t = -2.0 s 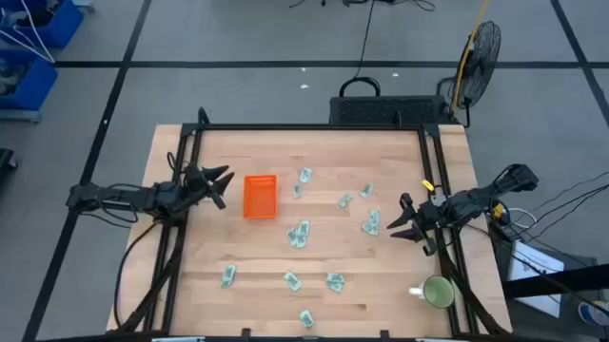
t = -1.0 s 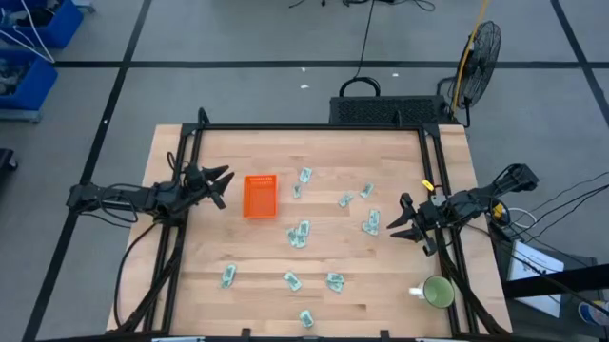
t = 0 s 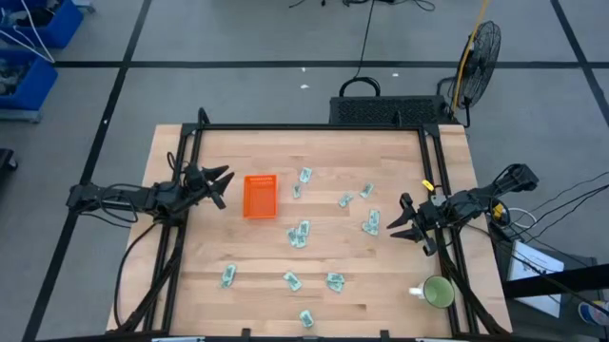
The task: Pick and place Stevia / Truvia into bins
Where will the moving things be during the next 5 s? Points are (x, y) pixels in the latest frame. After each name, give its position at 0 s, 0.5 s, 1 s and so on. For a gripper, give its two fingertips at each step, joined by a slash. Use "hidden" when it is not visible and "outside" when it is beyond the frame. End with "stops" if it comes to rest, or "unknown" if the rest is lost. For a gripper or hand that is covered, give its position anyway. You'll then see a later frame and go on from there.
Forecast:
robot's left gripper: (229, 167)/(234, 173) (229, 167)/(234, 173) (229, 167)/(234, 173) (229, 167)/(234, 173) (229, 167)/(234, 173) (229, 167)/(234, 173) (229, 167)/(234, 173) (229, 166)/(234, 174) (229, 166)/(234, 173) (223, 158)/(230, 166) (203, 130)/(212, 137)

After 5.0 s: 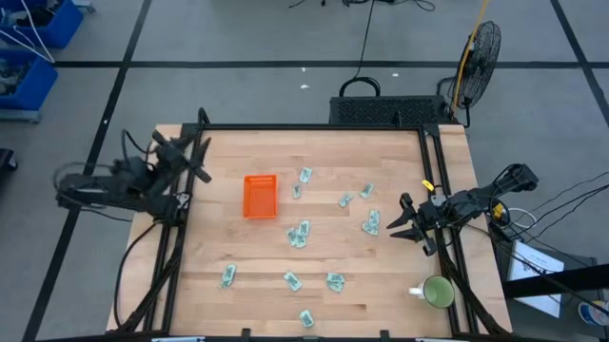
robot's left gripper: (203, 130)/(212, 137) (219, 125)/(229, 134) (245, 142)/(251, 153) (251, 146)/(257, 157) (253, 149)/(259, 160) (253, 149)/(259, 160) (253, 150)/(259, 161) (253, 150)/(259, 161) (253, 147)/(259, 158) (253, 139)/(260, 149) (275, 139)/(281, 148)
robot's right gripper: (390, 235)/(387, 229) (390, 235)/(387, 229) (390, 235)/(387, 229) (390, 235)/(387, 229) (390, 235)/(387, 229) (388, 226)/(386, 219) (388, 226)/(386, 219) (388, 226)/(386, 219) (406, 195)/(404, 188) (392, 178)/(393, 171) (369, 189)/(371, 182)

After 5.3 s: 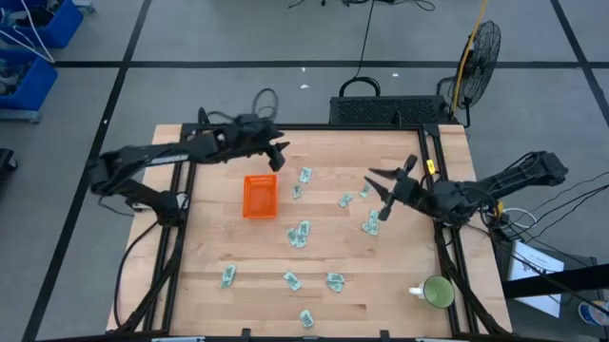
robot's left gripper: (284, 135)/(289, 144) (296, 154)/(300, 161) (302, 165)/(306, 171) (301, 167)/(302, 168) (304, 161)/(304, 161) (308, 157)/(311, 162) (308, 158)/(312, 164) (310, 161)/(312, 163) (307, 169)/(307, 169) (304, 174)/(304, 175) (301, 173)/(303, 182)
robot's right gripper: (366, 174)/(370, 167) (365, 185)/(368, 179) (366, 178)/(368, 172) (361, 168)/(364, 162) (346, 169)/(347, 163) (342, 163)/(344, 158) stops

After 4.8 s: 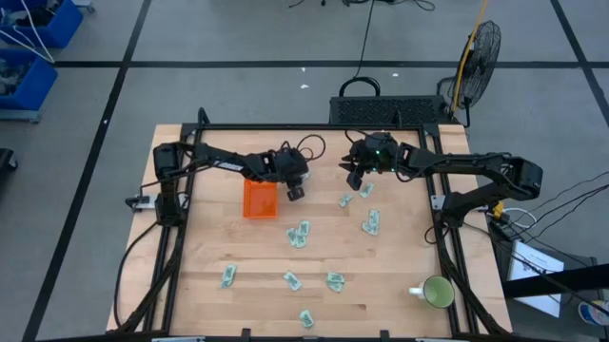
green sweetener packet: hidden hidden hidden (298, 195) (298, 195) hidden hidden hidden hidden hidden (259, 190)
robot's left gripper: (300, 172)/(302, 178) (301, 173)/(303, 180) (301, 176)/(301, 176) (289, 162)/(289, 163) (296, 187)/(296, 196) (300, 193)/(300, 201) (285, 185)/(285, 186) (255, 196)/(255, 198) (258, 185)/(259, 194) (268, 182)/(269, 191) (284, 163)/(286, 172)

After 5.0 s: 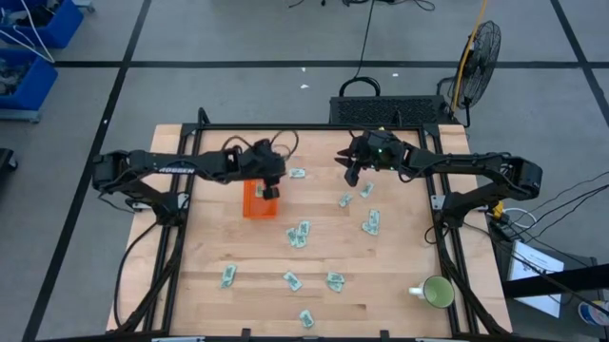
green sweetener packet: (297, 173) (297, 173) (297, 173) (297, 173) (301, 172) (273, 187) (267, 198) (262, 206) stops
robot's left gripper: (284, 163)/(286, 172) (281, 124)/(285, 133) (266, 119)/(270, 128) (264, 121)/(269, 130) (263, 121)/(268, 130) (261, 106)/(267, 114) (264, 100)/(271, 108) (261, 122)/(266, 131) (239, 207)/(241, 216) (229, 269)/(230, 279) (225, 259)/(226, 268)
robot's right gripper: (334, 157)/(336, 152) (317, 165)/(318, 158) (297, 176)/(299, 166) (303, 178)/(305, 171) (302, 174)/(302, 174) (277, 189)/(277, 188) (268, 199)/(269, 195) (267, 195)/(268, 188) (274, 184)/(274, 176) (275, 175)/(275, 167) (275, 175)/(275, 167)

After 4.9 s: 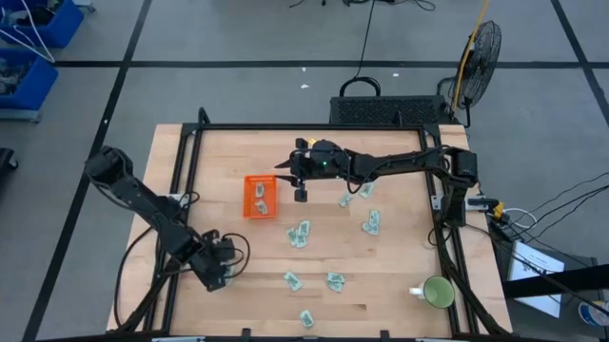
green sweetener packet: (229, 273) (231, 267) (232, 263) hidden hidden hidden (256, 198) stops
green sweetener packet: (345, 200) (345, 200) (345, 200) (345, 200) (345, 200) (345, 200) (345, 200) (345, 200) (334, 208) (330, 210) hidden
robot's left gripper: (227, 261)/(228, 270) (226, 258)/(226, 261) (243, 217)/(243, 219) (252, 184)/(253, 186) (258, 176)/(259, 180) (268, 156)/(269, 160) (273, 153)/(274, 157) (275, 152)/(276, 156) (270, 145)/(272, 150) (252, 125)/(255, 129) (227, 112)/(231, 116)
robot's right gripper: (275, 175)/(275, 167) (275, 175)/(275, 168) (275, 177)/(276, 170) (287, 206)/(287, 199) (297, 205)/(297, 198) (353, 187)/(356, 181) (362, 183)/(366, 179) (361, 187)/(364, 184) (329, 181)/(329, 180) (300, 174)/(300, 174) (263, 184)/(263, 184)

